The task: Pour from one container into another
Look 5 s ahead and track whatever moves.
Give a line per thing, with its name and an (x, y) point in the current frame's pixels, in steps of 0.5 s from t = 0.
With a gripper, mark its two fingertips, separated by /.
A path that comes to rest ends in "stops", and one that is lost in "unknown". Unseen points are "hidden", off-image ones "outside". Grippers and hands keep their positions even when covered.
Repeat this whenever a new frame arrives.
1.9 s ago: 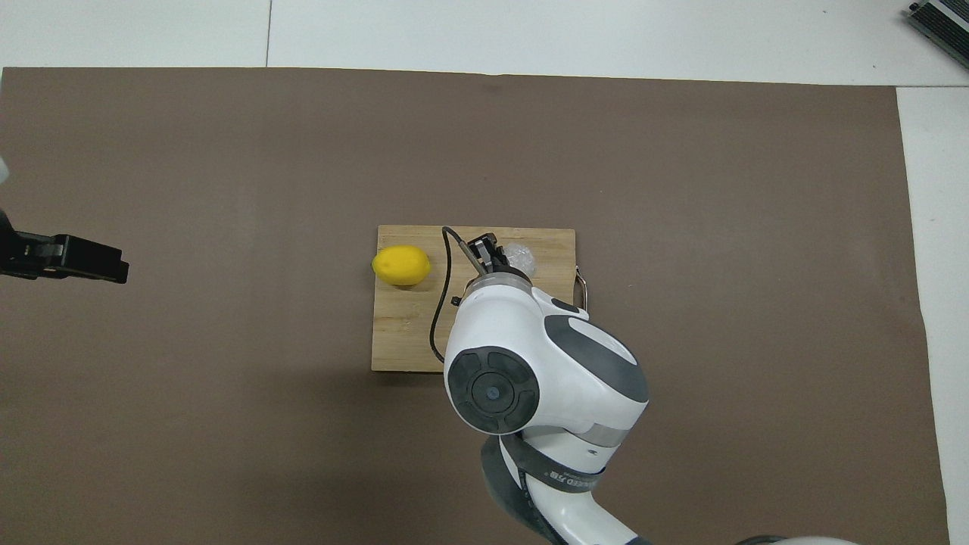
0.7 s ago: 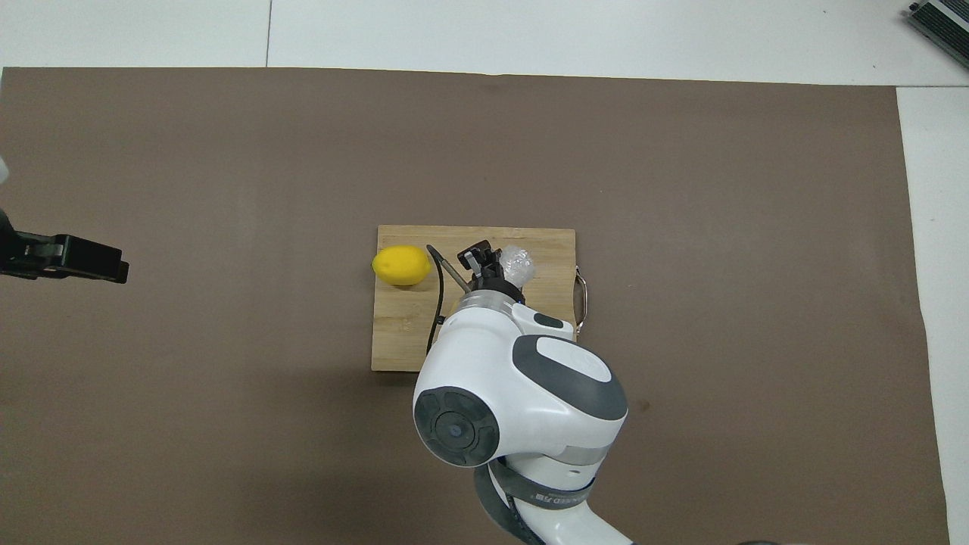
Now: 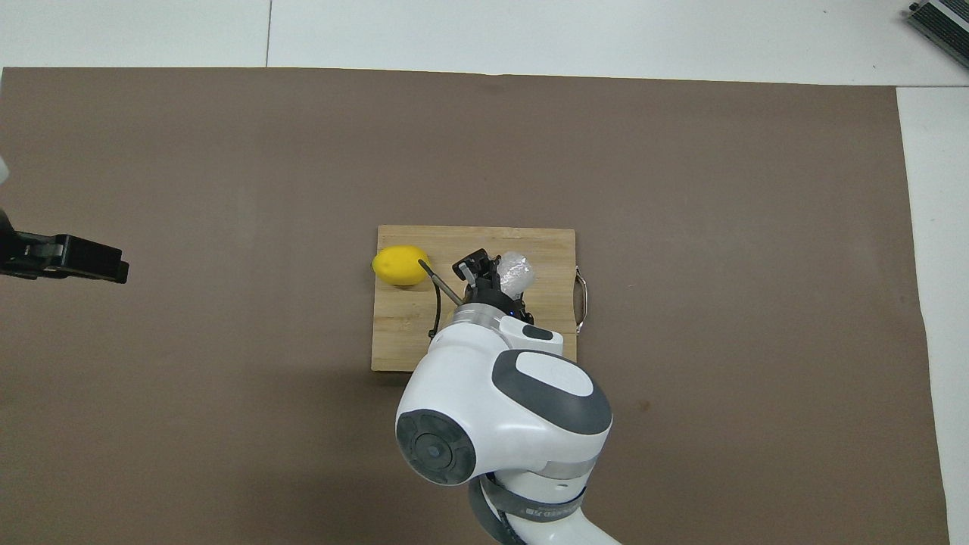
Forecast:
clear textured cup: (513, 274) (513, 279) (513, 279) (510, 280) (507, 282) (504, 283) (503, 287) stops

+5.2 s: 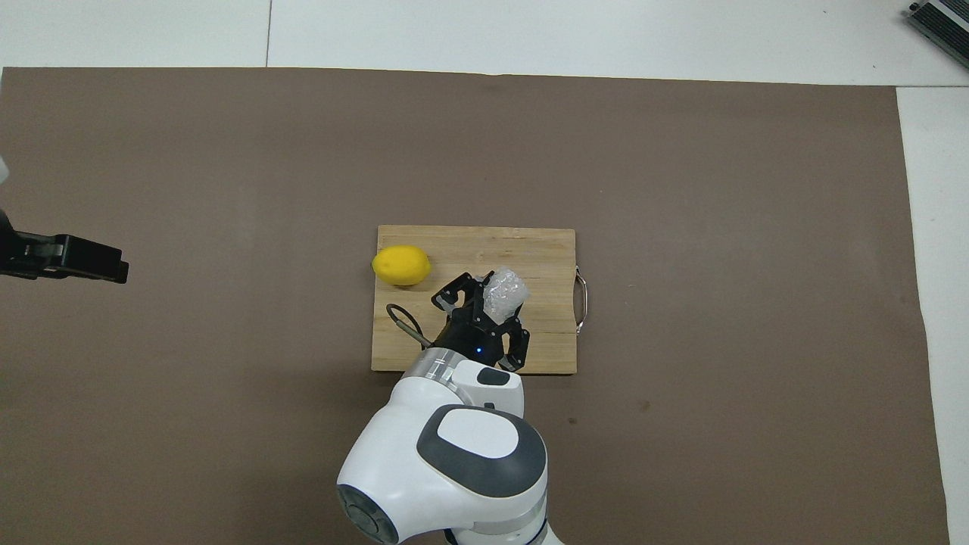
clear textured cup: (504, 294) (507, 292) (518, 283) hidden (568, 259) (621, 259) (689, 266) (738, 282) (746, 293) (742, 299) (740, 299)
robot's right gripper: (517, 300)/(491, 275) (513, 304)/(493, 274) (514, 301)/(501, 266) (536, 289)/(529, 249) (579, 276)/(573, 236) (621, 281)/(615, 241) (682, 285)/(677, 247) (725, 303)/(721, 264) (737, 310)/(733, 275) (724, 316)/(721, 282) (728, 319)/(726, 279)

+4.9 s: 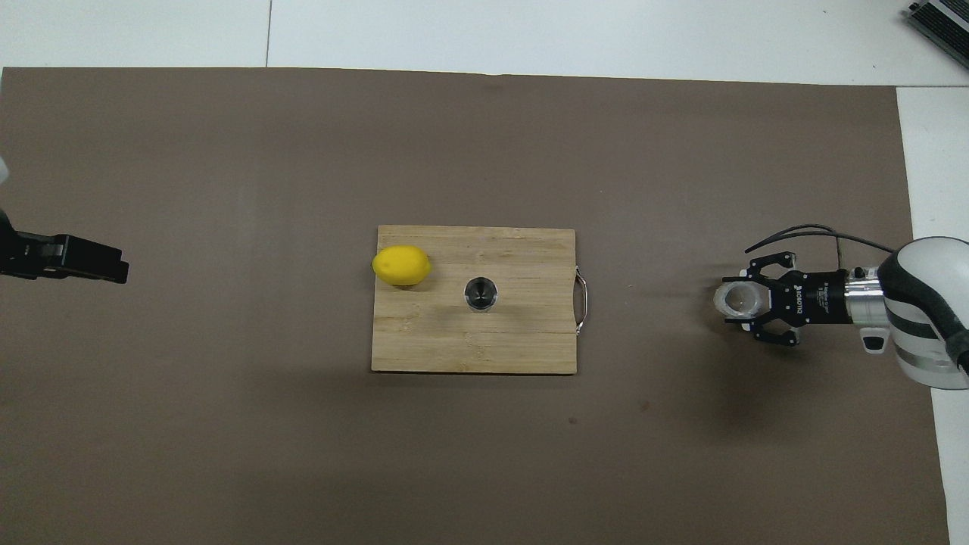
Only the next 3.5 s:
robot's right gripper: (727, 318)/(724, 280) (735, 323)/(732, 270) (752, 320)/(747, 265) (763, 335)/(742, 280) (766, 342)/(724, 295) (830, 296)/(765, 267) (899, 268)/(814, 246) (897, 264)/(811, 245)

